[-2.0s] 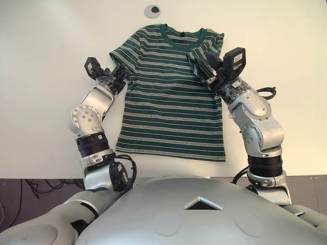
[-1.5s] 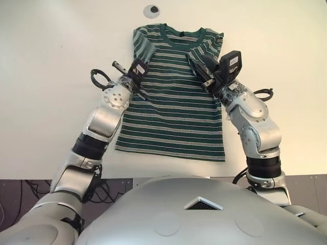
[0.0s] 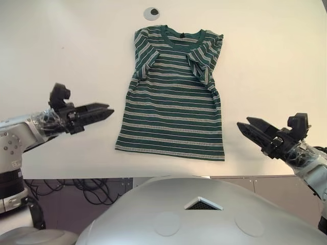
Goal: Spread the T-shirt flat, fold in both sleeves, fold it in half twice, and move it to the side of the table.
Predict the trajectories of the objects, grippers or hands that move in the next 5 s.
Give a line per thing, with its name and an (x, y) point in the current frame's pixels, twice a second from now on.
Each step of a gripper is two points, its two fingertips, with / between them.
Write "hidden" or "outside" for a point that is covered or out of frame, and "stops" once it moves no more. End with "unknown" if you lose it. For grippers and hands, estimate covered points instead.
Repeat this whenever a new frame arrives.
green striped T-shirt: (174, 95) (174, 95) (174, 95) (174, 95) (171, 99) (171, 97) (173, 77) (173, 69) (172, 65) stops
left gripper: (109, 106)/(114, 111) (117, 134)/(122, 140) (124, 138)/(128, 145) (125, 140)/(128, 144) (123, 150)/(125, 152) (124, 126)/(125, 128) (135, 54)/(136, 57) (137, 35)/(138, 37) (136, 30)/(138, 33) (128, 27)/(133, 30) (135, 56)/(143, 66)
right gripper: (237, 123)/(246, 118) (220, 151)/(228, 146) (212, 157)/(220, 152) (213, 154)/(217, 151) (211, 155)/(214, 153) (219, 139)/(221, 137) (219, 67)/(221, 65) (216, 48)/(218, 46) (213, 44)/(215, 42) (224, 29)/(227, 25) (213, 47)/(220, 39)

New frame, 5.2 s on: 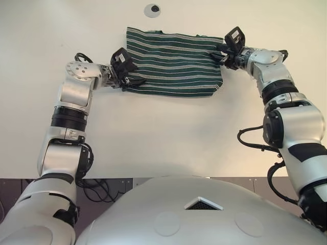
green striped T-shirt: (172, 64) (169, 54) (169, 54) (169, 54) (169, 55) (163, 64) (156, 74) (152, 80) stops
left gripper: (138, 68)/(147, 81) (142, 47)/(144, 56) (134, 35)/(141, 54) (179, 37)/(186, 54) (183, 87)/(191, 101) (155, 93)/(160, 105) (127, 99)/(129, 110) (112, 112)/(113, 117) (123, 118)/(126, 119) (130, 120)/(132, 121) (132, 112)/(134, 114)
right gripper: (209, 54)/(217, 45) (203, 63)/(208, 54) (229, 55)/(243, 47) (227, 44)/(242, 37) (233, 42)/(248, 36) (223, 64)/(234, 60) (214, 87)/(220, 84) (198, 103)/(201, 103) (182, 110)/(186, 109) (178, 111)/(181, 110) (180, 102)/(182, 101)

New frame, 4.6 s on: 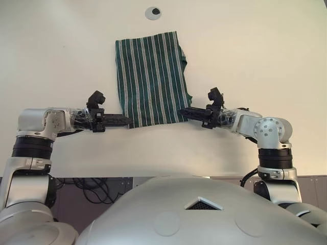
green striped T-shirt: (153, 80) (154, 81) (154, 83) (154, 82) (155, 75) (152, 70) (149, 65) (147, 65) (148, 65) (155, 68) (157, 84)
left gripper: (131, 120)/(133, 121) (132, 110)/(134, 112) (133, 100)/(135, 102) (133, 90)/(135, 92) (128, 76)/(130, 78) (124, 62)/(126, 65) (120, 49)/(123, 52) (94, 0)/(101, 8) (152, 69)/(161, 79) (149, 73)/(156, 84) (151, 67)/(147, 86)
right gripper: (178, 111)/(180, 110) (180, 100)/(182, 99) (182, 89)/(184, 87) (183, 75)/(185, 73) (180, 49)/(182, 47) (180, 58)/(184, 54) (180, 68)/(185, 61) (176, 62)/(181, 51) (184, 57)/(189, 45) (207, 42)/(217, 32) (213, 58)/(222, 49)

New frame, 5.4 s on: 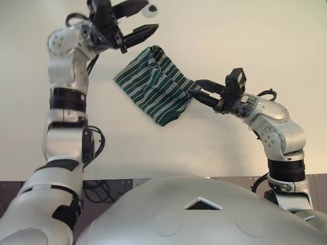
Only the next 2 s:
green striped T-shirt: (157, 86) (159, 86) (166, 81) (169, 72) (172, 63)
left gripper: (149, 2)/(159, 25) (141, 35)/(151, 51) (137, 48)/(150, 61) (137, 37)/(151, 45) (136, 25)/(152, 29)
right gripper: (187, 91)/(195, 82) (183, 94)/(188, 90) (196, 66)/(199, 63) (212, 42)/(216, 40) (228, 18)/(234, 16)

